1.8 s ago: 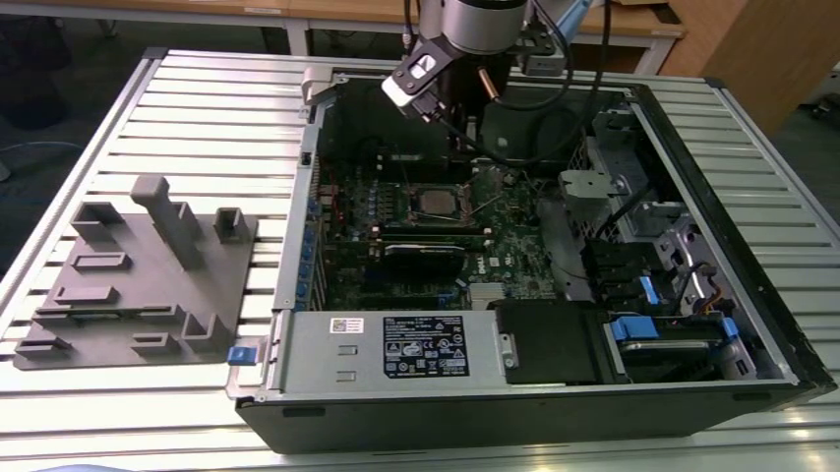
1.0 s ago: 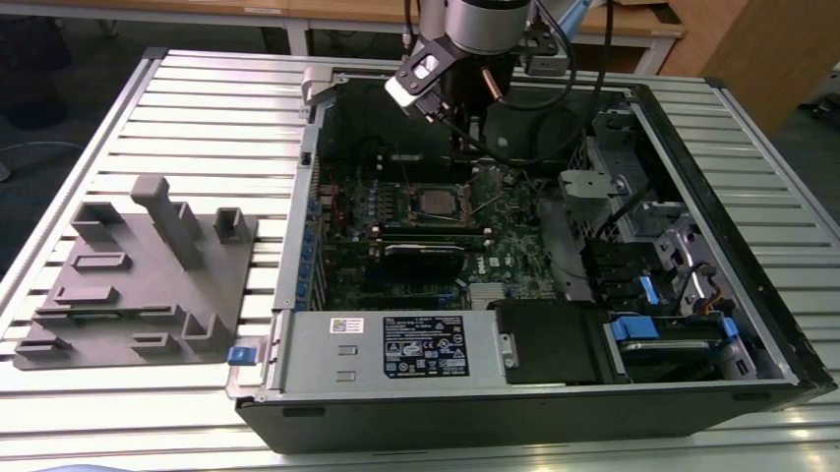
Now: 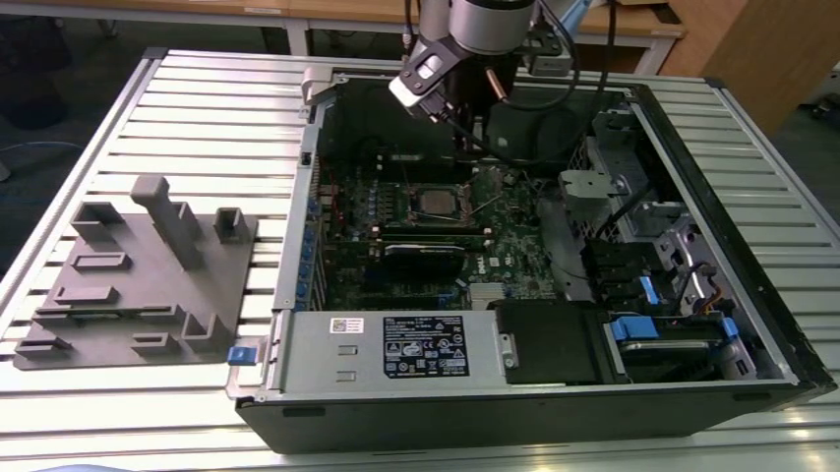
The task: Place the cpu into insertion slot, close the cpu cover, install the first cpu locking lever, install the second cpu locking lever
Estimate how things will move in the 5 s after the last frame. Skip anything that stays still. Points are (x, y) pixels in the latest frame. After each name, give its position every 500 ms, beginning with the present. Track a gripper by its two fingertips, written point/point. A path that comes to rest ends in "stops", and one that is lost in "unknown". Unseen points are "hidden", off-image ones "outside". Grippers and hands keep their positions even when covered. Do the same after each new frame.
gripper: (462, 171)/(462, 171) (468, 171)/(468, 171) (475, 171)/(475, 171) (482, 172)/(482, 171) (489, 172)/(489, 171) (497, 172)/(497, 172) (504, 172)/(504, 172) (511, 172)/(510, 172) stops

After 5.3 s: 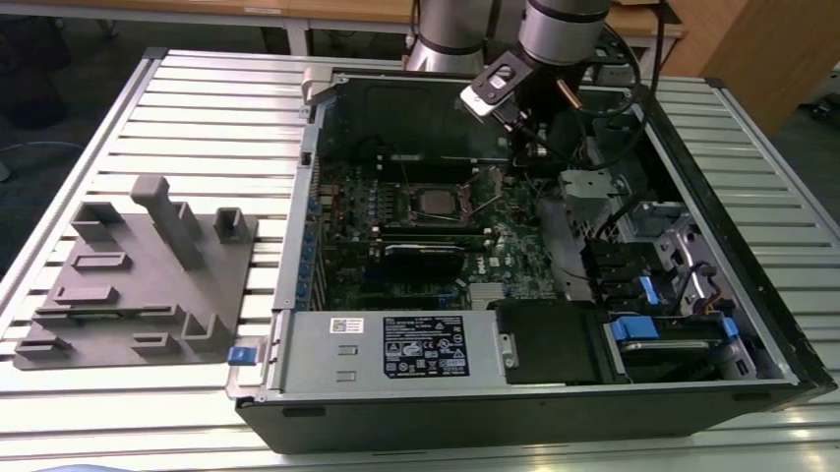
metal cpu socket cover: (483, 191) (483, 191) (483, 191) (483, 191) (483, 191) (483, 191) (483, 191) (481, 191) (478, 190) (472, 189) (466, 188)
gripper: (515, 175)/(515, 174) (514, 179)/(514, 179) (513, 182)/(513, 182) (513, 182)/(513, 182) (513, 182)/(513, 182) (512, 182)/(512, 182) (512, 182)/(512, 182) (510, 182)/(510, 182) (504, 182)/(504, 182) (497, 182)/(497, 182) (489, 182)/(489, 182)

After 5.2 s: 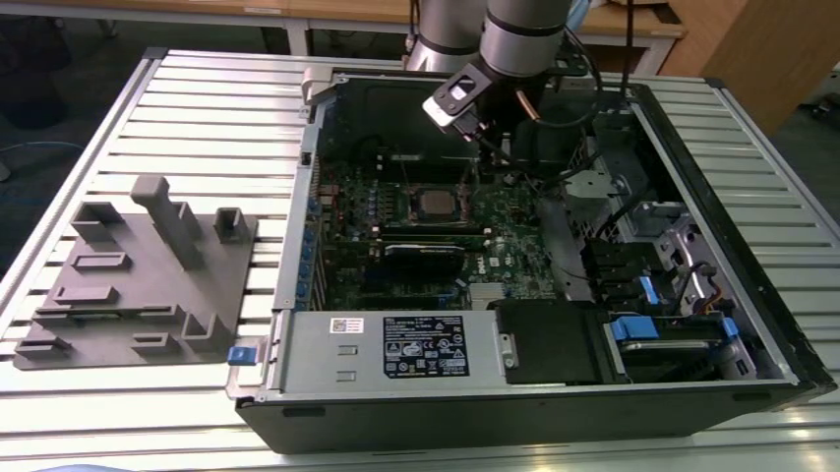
metal cpu socket cover: (463, 187) (451, 194) (439, 201) stops
gripper: (485, 182)/(485, 182) (478, 182)/(478, 182) (472, 182)/(472, 182) stops

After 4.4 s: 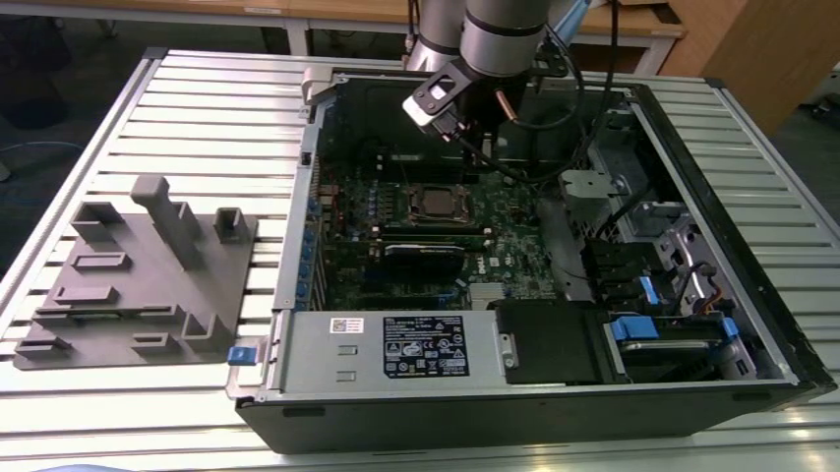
gripper: (469, 183)/(469, 182) (468, 183)/(468, 182) (464, 183)/(464, 182) (462, 183)/(462, 183) (461, 183)/(461, 183) (460, 183)/(460, 183) (457, 183)/(457, 183) (452, 183)/(452, 183) stops

